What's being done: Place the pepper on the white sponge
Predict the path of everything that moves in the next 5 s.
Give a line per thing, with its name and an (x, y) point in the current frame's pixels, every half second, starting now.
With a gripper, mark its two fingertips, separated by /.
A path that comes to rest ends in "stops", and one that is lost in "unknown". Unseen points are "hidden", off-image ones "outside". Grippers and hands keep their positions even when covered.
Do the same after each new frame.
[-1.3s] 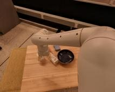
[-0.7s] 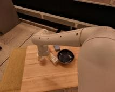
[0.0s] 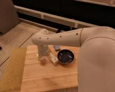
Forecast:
robot's right gripper: (40, 60)/(51, 59) (41, 57)/(52, 56) (40, 47)/(50, 43) (40, 45)/(50, 41) (40, 47)/(50, 43) (42, 45)/(51, 41) (44, 46)/(52, 43) (46, 47)/(54, 43) (47, 48)/(54, 44) (46, 49)/(53, 45) (46, 48)/(52, 43)

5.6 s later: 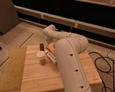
orange pepper: (49, 49) (49, 49) (49, 49) (49, 49) (49, 49) (50, 49) (49, 46) (51, 42) (52, 43) (54, 41) (55, 41)
robot's right gripper: (47, 47)/(53, 42) (46, 49)/(53, 44) (45, 49)/(51, 44) (46, 49)/(52, 45) (48, 50)/(52, 47) (49, 48)/(49, 48) (47, 45)/(47, 44) (50, 42)/(50, 42) (51, 43)/(51, 43) (53, 41)/(54, 41) (54, 40)/(54, 39)

